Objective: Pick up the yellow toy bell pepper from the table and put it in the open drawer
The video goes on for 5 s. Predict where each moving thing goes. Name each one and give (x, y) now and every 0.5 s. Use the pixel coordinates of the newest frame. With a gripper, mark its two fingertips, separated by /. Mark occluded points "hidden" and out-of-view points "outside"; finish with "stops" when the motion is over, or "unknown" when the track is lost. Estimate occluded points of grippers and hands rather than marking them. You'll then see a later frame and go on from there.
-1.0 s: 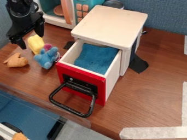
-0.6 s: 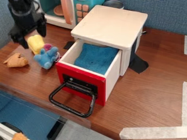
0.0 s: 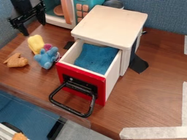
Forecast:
yellow toy bell pepper: (37, 45) (37, 45) (37, 45) (37, 45) (37, 45) (37, 42) (33, 25) (43, 22) (63, 30) (82, 42) (91, 51)
black robot gripper: (27, 35)/(44, 25) (27, 39)/(45, 29) (26, 44)/(44, 35) (26, 49)/(44, 40) (28, 54)/(45, 45) (30, 51)/(45, 42) (25, 35)/(43, 25) (34, 32)/(54, 21) (52, 40)/(75, 29) (71, 52)/(94, 42) (80, 60)/(103, 51)

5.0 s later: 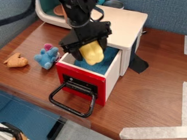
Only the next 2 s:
yellow toy bell pepper: (91, 51) (93, 56) (93, 58) (90, 57) (89, 57)
black robot gripper: (80, 60)/(103, 51) (81, 64)/(105, 55) (81, 65)/(105, 56) (70, 55)/(95, 45) (63, 49)/(90, 39)

